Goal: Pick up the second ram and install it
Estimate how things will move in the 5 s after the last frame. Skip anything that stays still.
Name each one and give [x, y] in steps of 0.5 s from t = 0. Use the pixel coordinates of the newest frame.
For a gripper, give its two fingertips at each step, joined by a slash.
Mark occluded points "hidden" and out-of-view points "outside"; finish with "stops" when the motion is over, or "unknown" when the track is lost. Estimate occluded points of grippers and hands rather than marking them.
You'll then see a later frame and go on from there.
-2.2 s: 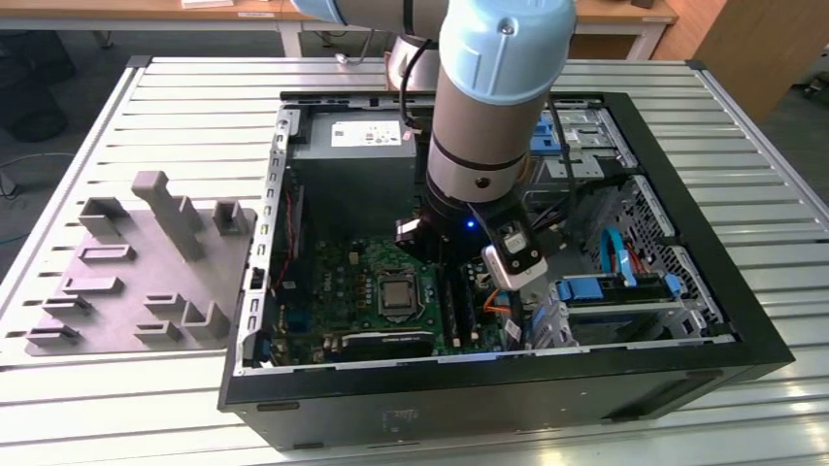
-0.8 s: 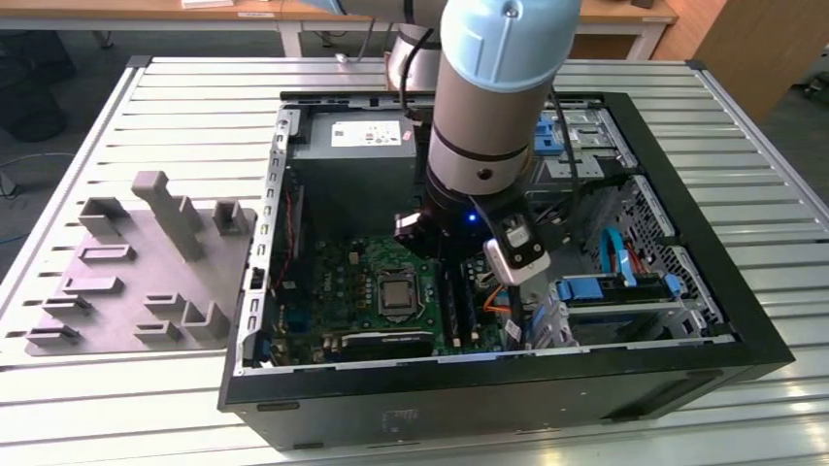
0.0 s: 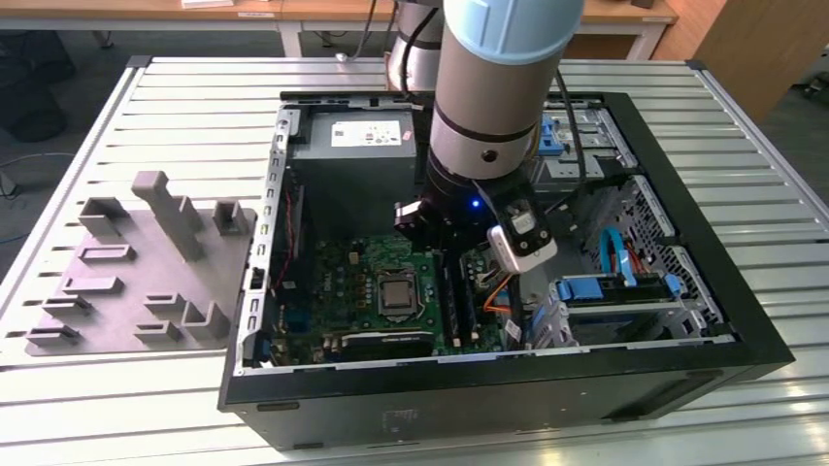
gripper: [454, 264]/[447, 264] [454, 264]/[447, 264] [451, 264]/[450, 264] [451, 264]/[450, 264] [451, 264]/[450, 264] [451, 263]/[450, 263] [448, 250]/[447, 250] [449, 245]/[448, 245] stops

